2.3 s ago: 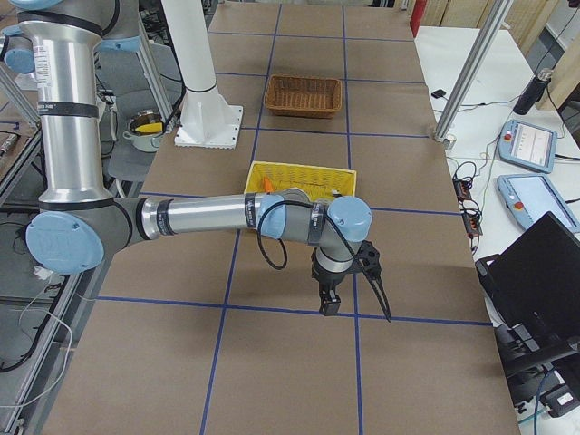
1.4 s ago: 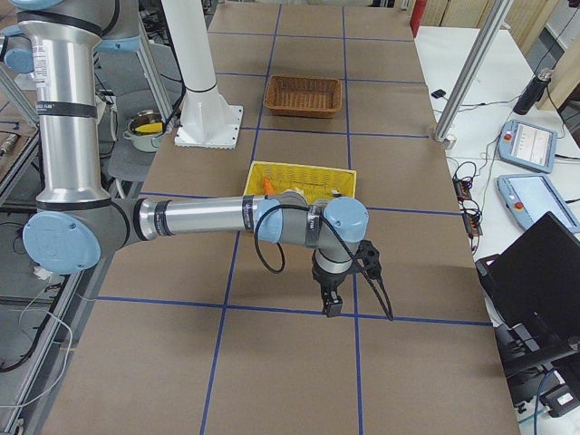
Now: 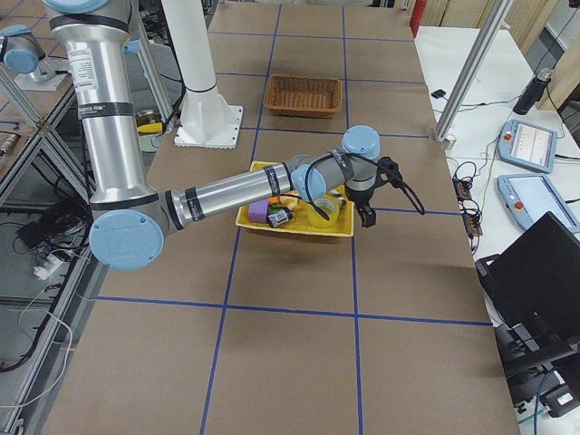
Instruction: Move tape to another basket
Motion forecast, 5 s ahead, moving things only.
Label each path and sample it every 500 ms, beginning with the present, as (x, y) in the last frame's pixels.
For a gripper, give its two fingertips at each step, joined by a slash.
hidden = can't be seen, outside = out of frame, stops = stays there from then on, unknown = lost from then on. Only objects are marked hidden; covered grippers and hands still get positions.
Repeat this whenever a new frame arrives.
yellow tape roll: (323, 212) (323, 212) (323, 212) (323, 212) (321, 205) (326, 185) (338, 150) (333, 116) (322, 83) (313, 63) (305, 54)
right gripper: (366, 227)/(368, 222) (356, 228)/(358, 222) (346, 229)/(348, 223) (336, 229)/(337, 223) (334, 218)/(335, 213) (336, 195)/(338, 190) (344, 159)/(345, 155) (335, 122)/(336, 116) (320, 83)/(321, 77) (310, 62)/(310, 57) (303, 58)/(303, 58)
left gripper: outside outside outside outside outside outside outside outside (339, 22)/(342, 19) (334, 24)/(336, 19) (324, 27)/(325, 20)

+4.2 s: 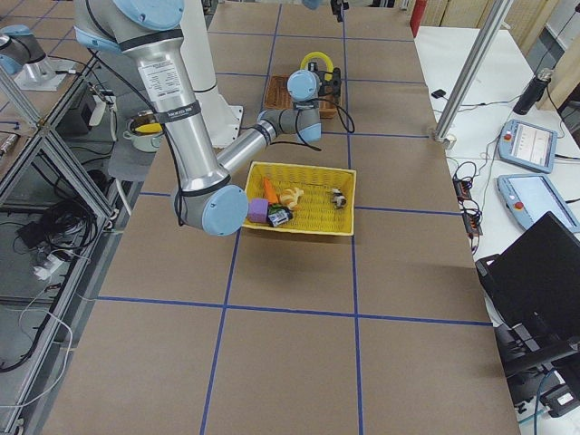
yellow tape roll: (317, 67) (309, 58) (301, 50) (295, 43) (295, 43) (295, 43) (297, 49) (299, 57) (301, 66) (302, 75) (301, 84)
right gripper: (314, 63)/(314, 57) (307, 60)/(307, 57) (299, 56)/(299, 58) (294, 53)/(294, 58) (295, 51)/(295, 59) (295, 48)/(295, 60) (320, 80)/(319, 85) (346, 116)/(344, 113) (372, 143)/(373, 138) (392, 166)/(397, 160) (388, 185)/(395, 180)
left gripper: (339, 22)/(342, 19) (329, 25)/(331, 20) (318, 29)/(320, 21) (309, 32)/(310, 22) (305, 33)/(305, 25) (300, 34)/(300, 29) (302, 42)/(302, 37) (304, 50)/(304, 46) (304, 62)/(304, 58) (303, 73)/(304, 70) (305, 77)/(305, 73)

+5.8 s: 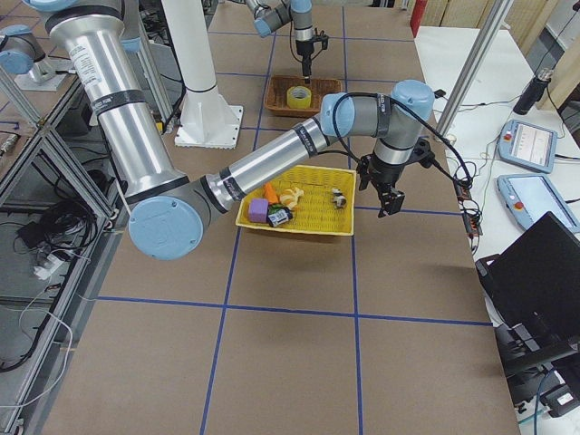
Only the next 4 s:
right gripper: (382, 217)/(392, 212) (373, 236)/(384, 233) (353, 262)/(365, 261) (333, 297)/(344, 299) (325, 320)/(334, 324) (326, 313)/(333, 316) (326, 305)/(332, 308) stops
left gripper: (307, 83)/(307, 78) (321, 44)/(323, 40) outside outside outside outside outside outside outside

